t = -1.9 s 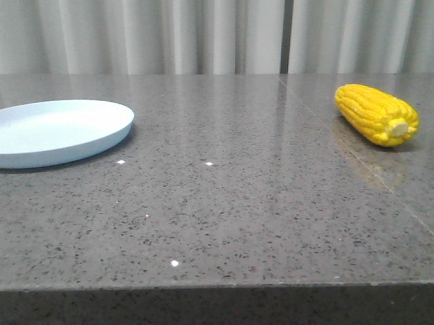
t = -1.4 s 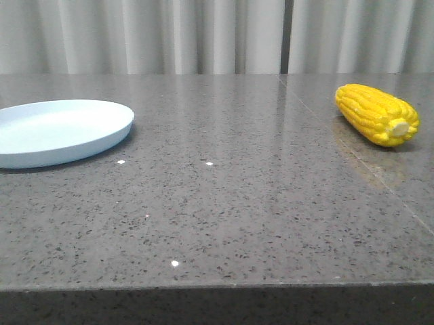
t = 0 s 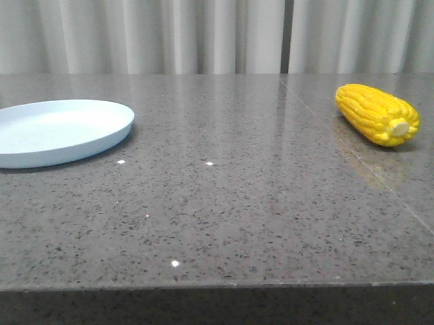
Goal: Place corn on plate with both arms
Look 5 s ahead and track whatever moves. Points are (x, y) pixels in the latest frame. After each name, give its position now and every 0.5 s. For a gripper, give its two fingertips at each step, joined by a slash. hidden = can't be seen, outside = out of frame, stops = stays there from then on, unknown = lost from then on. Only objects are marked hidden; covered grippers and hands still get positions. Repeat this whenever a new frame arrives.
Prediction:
light blue plate: (42, 133) (42, 133) (42, 133) (42, 133) (72, 122) (131, 100) (182, 137) stops
robot's left gripper: outside outside outside outside/(9, 131) outside (68, 70)/(69, 70) (106, 124)/(115, 122) (7, 71)/(46, 71) outside outside outside

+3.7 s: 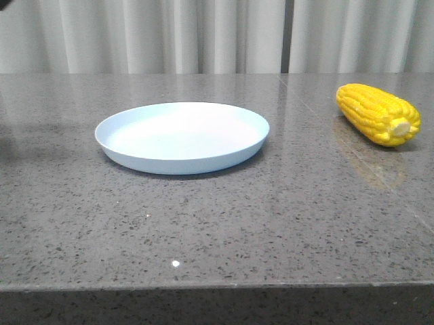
yellow corn cob: (377, 114) (377, 114) (377, 114) (377, 114) (378, 115) (381, 98) (331, 68) (233, 92) (205, 122) stops
robot's right gripper: outside outside outside outside (365, 76)/(419, 89) (359, 105)/(390, 113) (322, 24)/(354, 35) (197, 79)/(235, 83) (187, 114)/(227, 119) (256, 23)/(304, 34) outside

